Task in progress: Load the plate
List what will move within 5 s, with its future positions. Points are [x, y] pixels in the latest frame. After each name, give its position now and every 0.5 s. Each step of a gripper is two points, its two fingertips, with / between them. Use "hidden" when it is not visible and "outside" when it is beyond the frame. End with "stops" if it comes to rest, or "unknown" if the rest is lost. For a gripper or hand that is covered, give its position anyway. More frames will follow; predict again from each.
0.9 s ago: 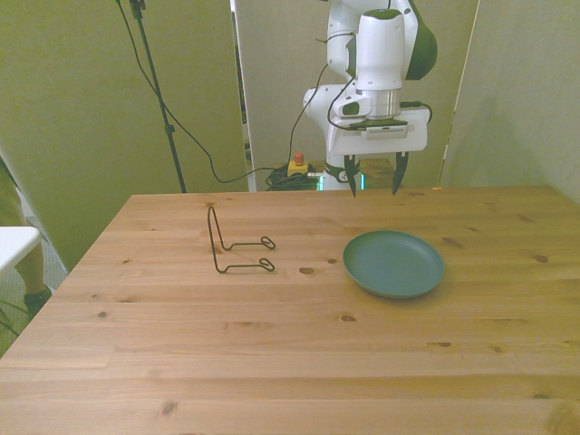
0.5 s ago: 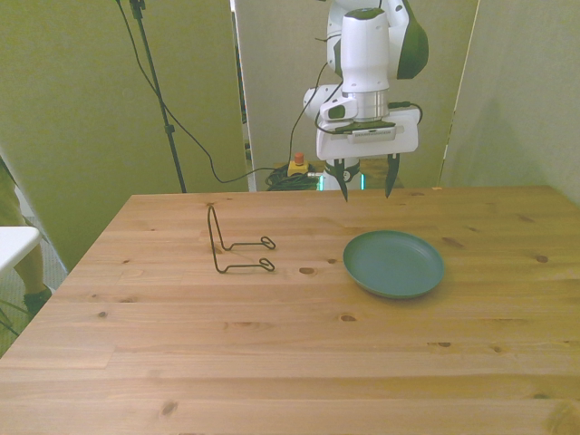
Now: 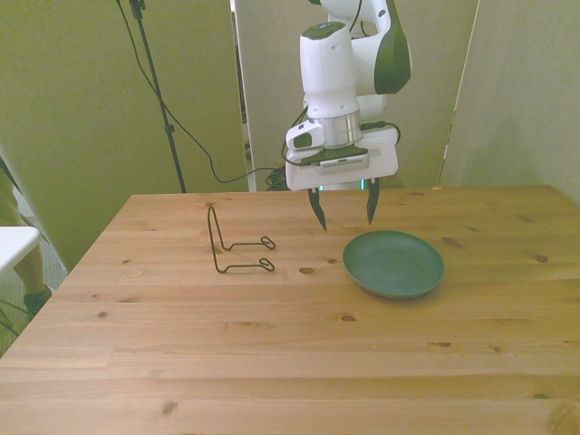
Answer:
green plate: [393, 265] [393, 265] [393, 265] [393, 265] [397, 265] [401, 264] [403, 263] [390, 255] [352, 229] [292, 208] [252, 188]
robot gripper: [326, 231]/[370, 225] [324, 256]/[367, 245] [329, 269]/[371, 256] [339, 276]/[380, 260] [350, 277]/[380, 264] [357, 276]/[372, 268] [358, 273]/[362, 271] [344, 260]/[348, 258] [309, 220]/[312, 218] [257, 181]/[261, 179] [221, 155]/[224, 154]

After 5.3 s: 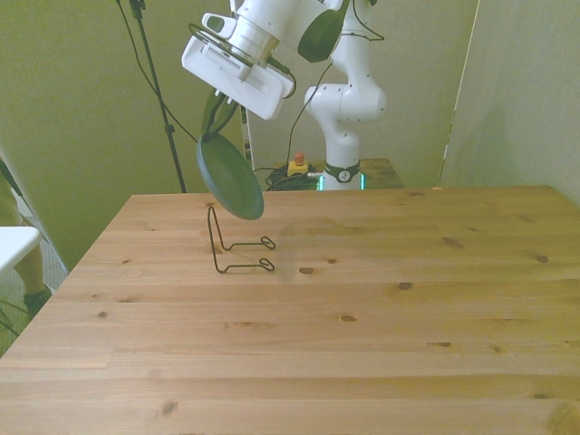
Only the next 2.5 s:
green plate: [230, 176] [209, 176] [217, 193] [220, 199] [227, 209] [233, 217]
robot gripper: [201, 141]/[205, 140] [182, 136]/[186, 136] [191, 152]/[195, 152] [197, 157]/[200, 157] [205, 166]/[208, 167] [211, 174]/[215, 175]

